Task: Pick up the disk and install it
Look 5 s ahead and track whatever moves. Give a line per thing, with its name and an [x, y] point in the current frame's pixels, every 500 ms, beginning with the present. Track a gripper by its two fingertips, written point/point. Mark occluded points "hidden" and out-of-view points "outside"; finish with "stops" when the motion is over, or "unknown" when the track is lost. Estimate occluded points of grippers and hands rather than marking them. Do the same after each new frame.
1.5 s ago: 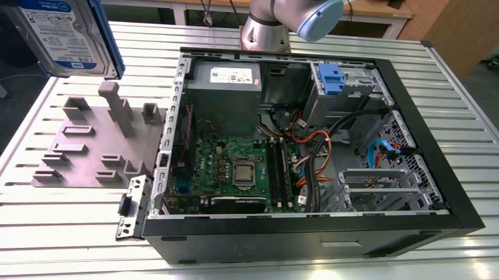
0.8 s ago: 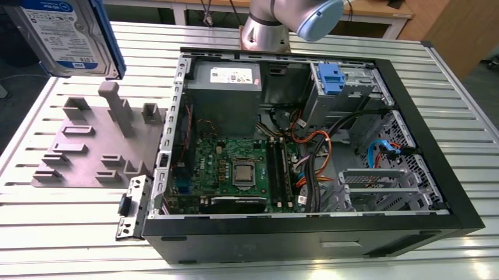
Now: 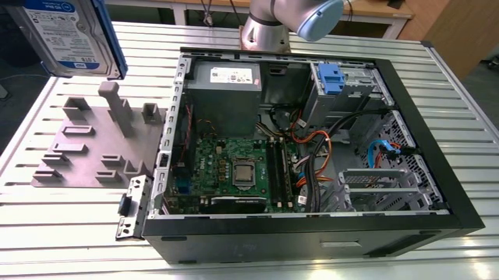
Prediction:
hard disk in blue caddy: [68, 30] [69, 30] [70, 30] [72, 30] [74, 30] [75, 30] [77, 30] [78, 30] stops
robot gripper: [13, 5]/[20, 2] [15, 6]/[21, 3] [16, 6]/[23, 3] [18, 6]/[25, 3] [20, 6]/[27, 3] [22, 6]/[28, 3] [24, 6]/[30, 3] [26, 6]/[32, 3] stops

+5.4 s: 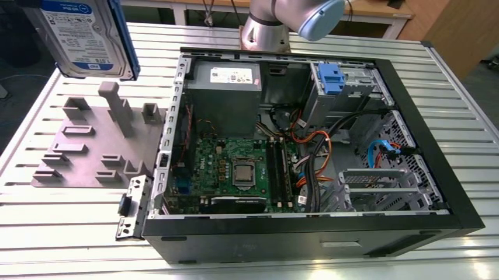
hard disk in blue caddy: [83, 30] [80, 35] [84, 37] [94, 37] [102, 37] [103, 38] [104, 38] [105, 38] [113, 38] [121, 38] [129, 38]
robot gripper: [30, 7]/[37, 4] [27, 12]/[33, 8] [31, 14]/[37, 10] [42, 15]/[48, 11] [52, 16]/[57, 12] [54, 16]/[60, 12] [55, 16]/[60, 12] [56, 16]/[62, 13] [66, 17]/[71, 13] [75, 18]/[80, 14] [85, 18]/[89, 14]

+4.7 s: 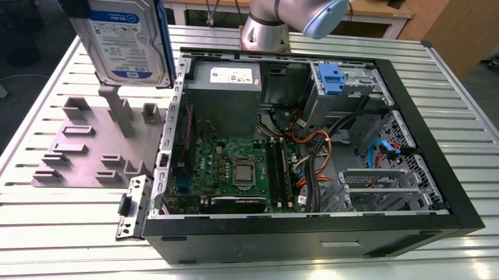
hard disk in blue caddy: [124, 38] [132, 39] [141, 39] [149, 39] [154, 40] [154, 41] [154, 42] [154, 43] [154, 43] [157, 43] [165, 44]
robot gripper: [79, 18]/[83, 14] [88, 19]/[93, 15] [98, 19]/[102, 15] [108, 20]/[112, 16] [114, 21]/[118, 17] [113, 22]/[117, 18] [113, 23]/[116, 19] [112, 24]/[116, 20] [113, 24]/[117, 20] [116, 24]/[120, 20] [125, 25]/[129, 21]

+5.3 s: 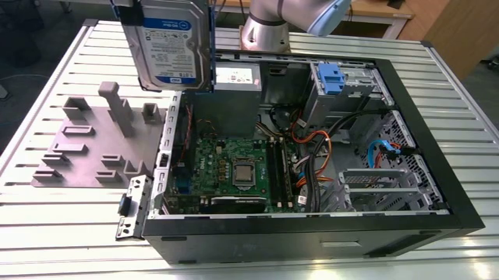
hard disk in blue caddy: [172, 44] [173, 46] [178, 47] [187, 48] [195, 48] [200, 48] [204, 48] [207, 49] [211, 49] [224, 49] [238, 50]
robot gripper: [133, 26]/[136, 22] [135, 28]/[138, 24] [140, 30]/[143, 26] [150, 31]/[153, 27] [159, 32]/[161, 28] [164, 33]/[166, 29] [168, 33]/[170, 29] [172, 33]/[174, 29] [177, 33]/[179, 30] [191, 34]/[192, 30] [206, 35]/[207, 31]

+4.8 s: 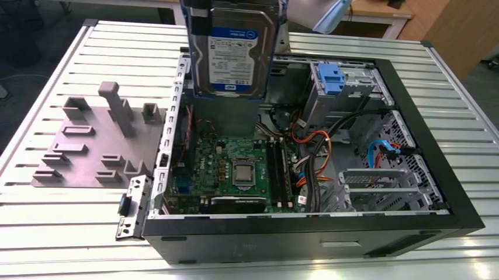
hard disk in blue caddy: [233, 50] [245, 50] [253, 50] [257, 50] [264, 50] [271, 50] [278, 50] [285, 51] [287, 51] stops
robot gripper: [201, 35]/[202, 31] [214, 35]/[215, 32] [224, 36]/[225, 32] [228, 36]/[228, 33] [235, 37]/[235, 33] [243, 38]/[243, 34] [251, 38]/[251, 34] [260, 39]/[259, 35] [262, 39]/[261, 35] stops

